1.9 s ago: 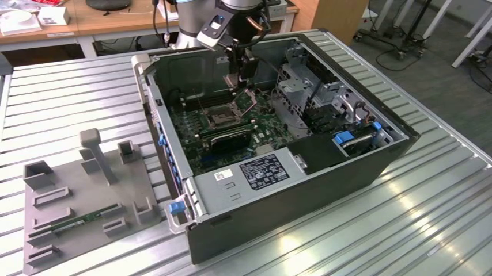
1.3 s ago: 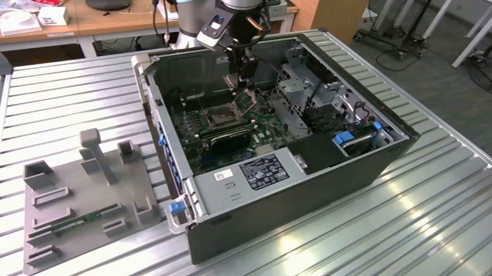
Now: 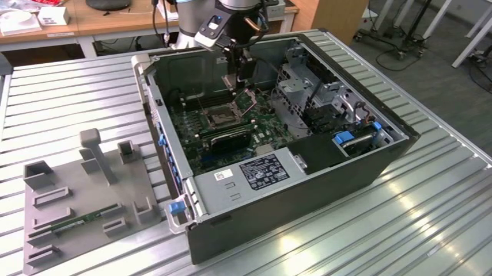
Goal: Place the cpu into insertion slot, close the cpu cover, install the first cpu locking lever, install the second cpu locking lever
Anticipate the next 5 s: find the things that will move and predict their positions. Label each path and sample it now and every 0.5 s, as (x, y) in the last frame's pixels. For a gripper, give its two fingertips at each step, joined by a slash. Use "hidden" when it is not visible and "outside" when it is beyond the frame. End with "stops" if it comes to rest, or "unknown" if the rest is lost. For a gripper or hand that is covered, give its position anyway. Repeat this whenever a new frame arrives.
square silver CPU: (231, 81) (231, 82) (231, 84) (230, 87) (229, 89) (228, 91) (228, 94) (226, 96) (226, 98) stops
black robot gripper: (234, 88)/(229, 75) (234, 89)/(229, 76) (234, 91)/(229, 78) (233, 94)/(228, 81) (232, 96)/(227, 83) (231, 98)/(226, 85) (231, 100)/(225, 87) (230, 103)/(224, 90) (229, 105)/(224, 92) stops

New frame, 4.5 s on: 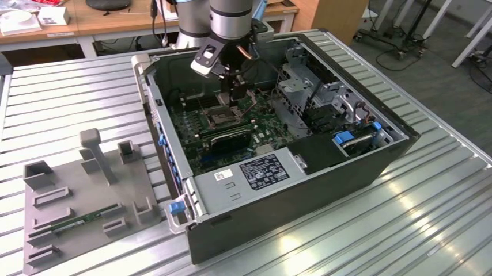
square silver CPU: (226, 98) (225, 100) (224, 102) (224, 104) (223, 106) (223, 107) (222, 109) stops
black robot gripper: (229, 105)/(224, 92) (228, 107)/(223, 94) (227, 109)/(222, 96) (227, 111)/(221, 98) (226, 112)/(221, 100) (226, 114)/(220, 101) (225, 115)/(220, 103) stops

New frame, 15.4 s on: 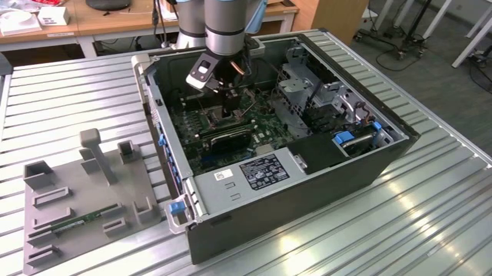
black robot gripper: (224, 117)/(218, 100) (224, 117)/(218, 100) (224, 117)/(218, 100) (224, 117)/(218, 100) (224, 117)/(218, 100) (224, 115)/(219, 102) (223, 112)/(220, 105) (222, 110)/(220, 107) (222, 111)/(221, 108) stops

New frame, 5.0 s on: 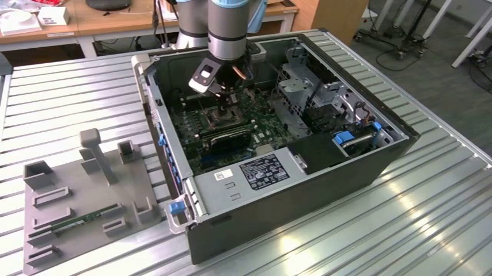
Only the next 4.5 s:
black robot gripper: (222, 114)/(221, 112) (222, 115)/(221, 113) (222, 116)/(221, 113) (222, 116)/(221, 113) (223, 112)/(221, 110) (223, 108)/(222, 106) (224, 104)/(222, 102) (224, 101)/(223, 99) (225, 98)/(223, 96) (226, 95)/(224, 93)

